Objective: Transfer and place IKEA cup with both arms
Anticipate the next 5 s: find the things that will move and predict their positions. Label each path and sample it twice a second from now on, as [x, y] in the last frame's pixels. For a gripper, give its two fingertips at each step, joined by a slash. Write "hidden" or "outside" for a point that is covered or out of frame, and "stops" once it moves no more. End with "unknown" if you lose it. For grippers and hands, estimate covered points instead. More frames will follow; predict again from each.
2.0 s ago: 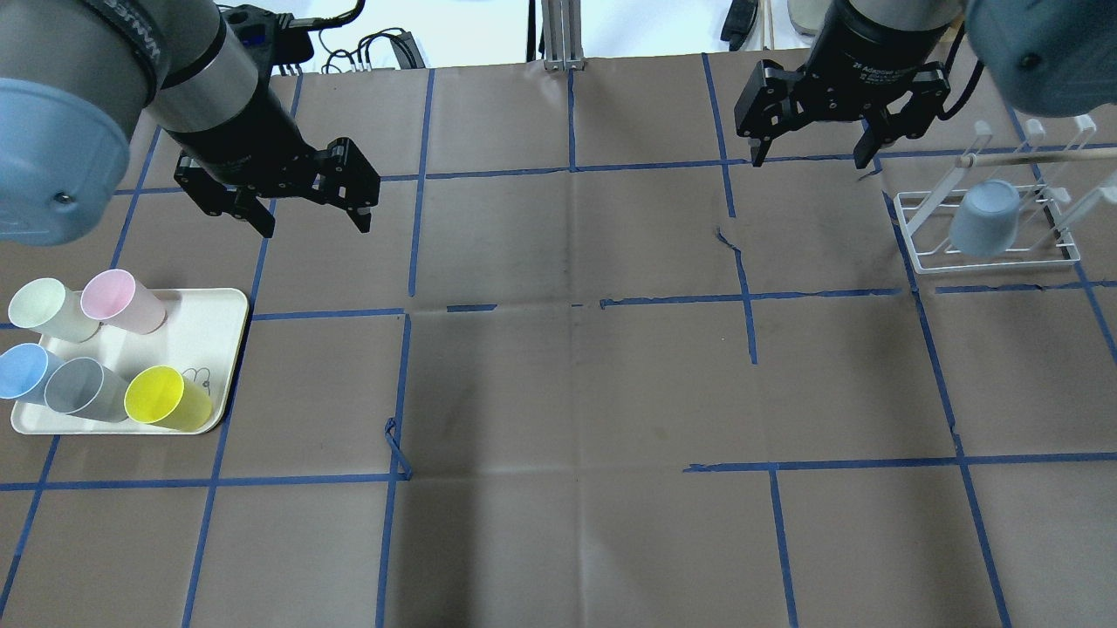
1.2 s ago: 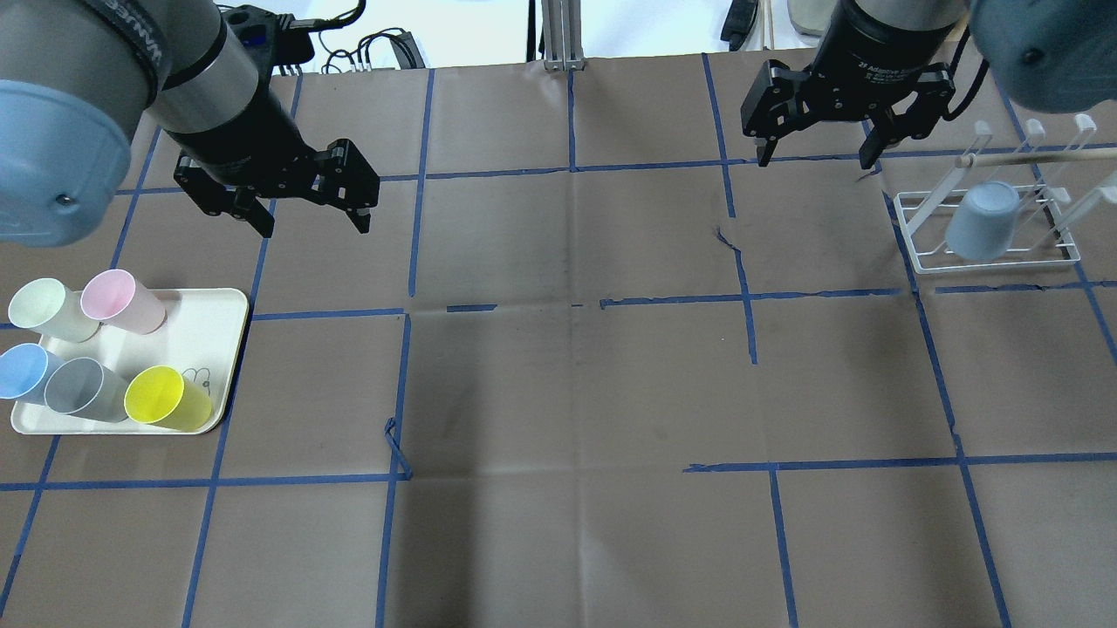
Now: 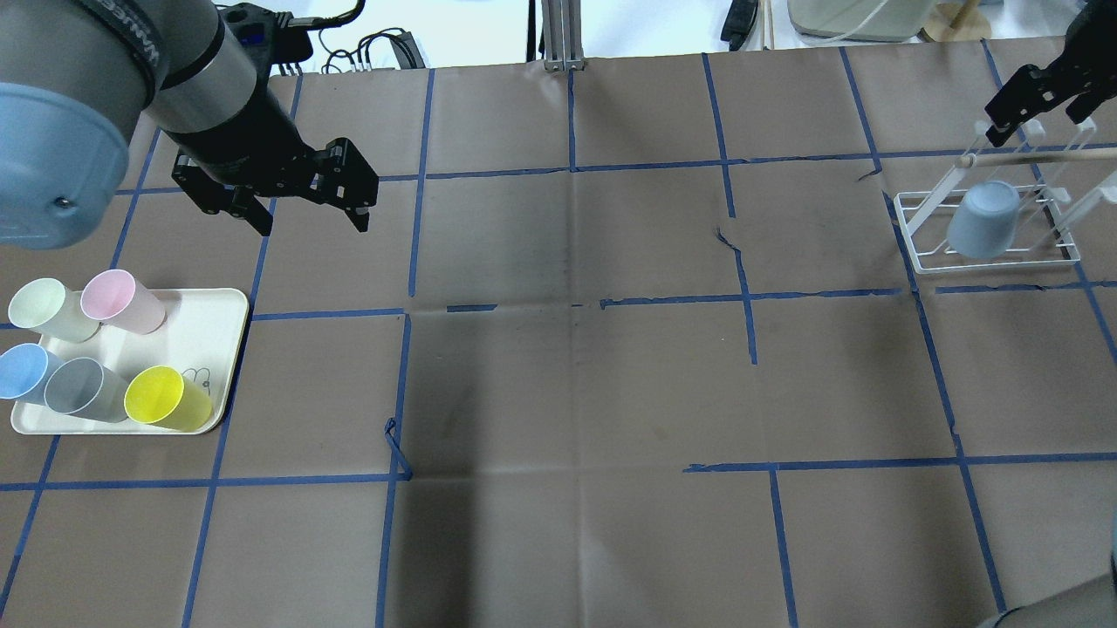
light blue cup: [984, 218] [984, 218] [984, 218] [984, 219] [982, 224] [1001, 209] [1016, 188] [989, 173] [814, 193] [656, 204] [549, 210]
robot's left gripper: [273, 229]/[362, 225] [274, 230]/[362, 225] [274, 230]/[362, 225] [274, 230]/[362, 225] [274, 230]/[363, 226] [275, 228]/[362, 224] [281, 240]/[368, 240] [288, 257]/[377, 249] [317, 252]/[402, 228] [345, 224]/[412, 187] [370, 191]/[410, 130]
robot's right gripper: [995, 140]/[1068, 119] [958, 188]/[1027, 170] [951, 213]/[1020, 194] [957, 216]/[1024, 198] [962, 218]/[1016, 204] [976, 207]/[1027, 193] [1026, 166]/[1083, 150] [978, 160]/[1028, 158] [821, 162]/[844, 198] [659, 171]/[665, 213] [559, 196]/[566, 235]

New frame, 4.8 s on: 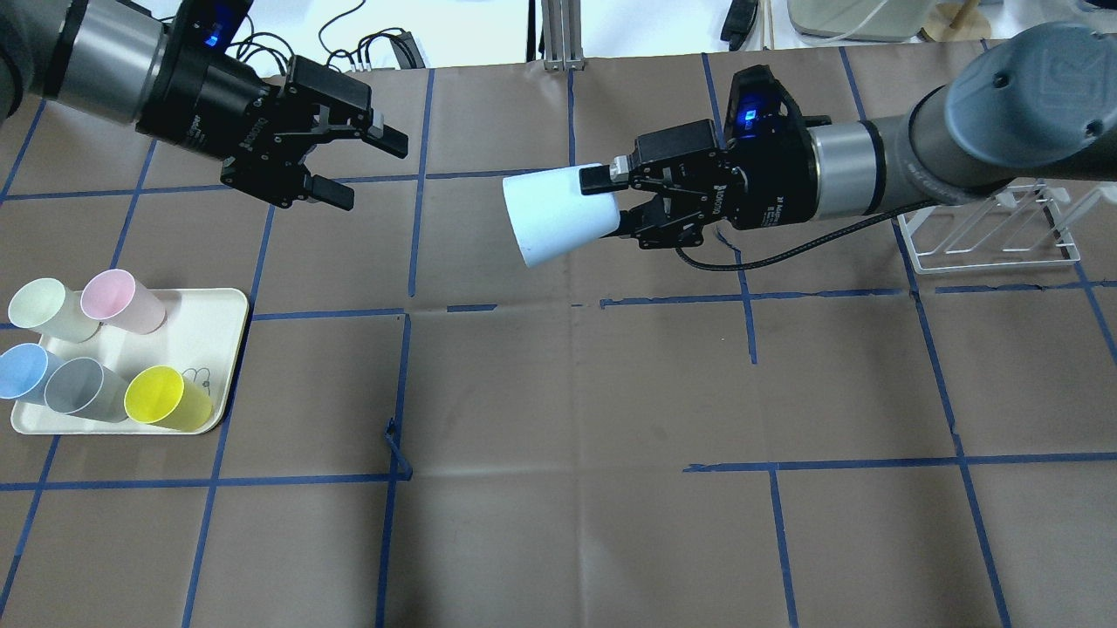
light blue cup: [560, 213] [528, 205] [495, 197] [490, 192] [490, 189] [490, 185] [490, 185] [489, 183] [486, 187] [431, 220] [362, 260]
robot's left gripper: [358, 201]/[408, 152] [395, 172]/[417, 90] [397, 207]/[415, 127] [383, 225]/[400, 148] [397, 204]/[407, 121] [448, 194]/[458, 110] [466, 194]/[477, 130] [478, 171]/[480, 161] [476, 163]/[477, 157] [475, 157]/[476, 153] [447, 216]/[449, 213]
robot's right gripper: [581, 184]/[588, 225] [528, 211]/[537, 250] [510, 174]/[517, 218] [511, 157]/[517, 203] [511, 158]/[517, 204] [510, 159]/[516, 204] [510, 159]/[516, 204] [510, 157]/[516, 203] [518, 145]/[524, 204] [581, 120]/[583, 187] [652, 174]/[669, 221]

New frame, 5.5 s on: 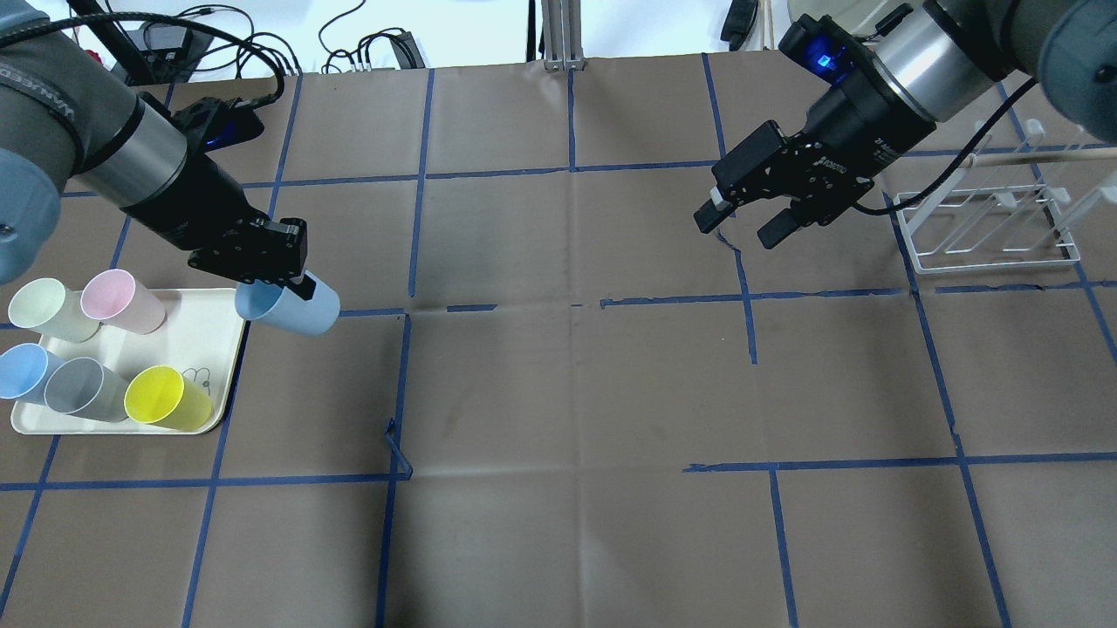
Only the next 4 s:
light blue cup: [288, 304] [203, 296] [169, 296] [178, 308] [188, 318] stops
robot's left gripper: [312, 294]/[315, 294] [214, 297]/[216, 298] [183, 294]/[185, 295] [202, 313]/[204, 314] [202, 322]/[211, 324] [162, 293]/[213, 305] [201, 232]/[276, 237] [276, 230]/[362, 237] [285, 238]/[373, 245]
robot's right gripper: [699, 225]/[757, 241] [731, 203]/[815, 197] [740, 192]/[827, 187] [764, 178]/[855, 171] [759, 178]/[849, 173] stops

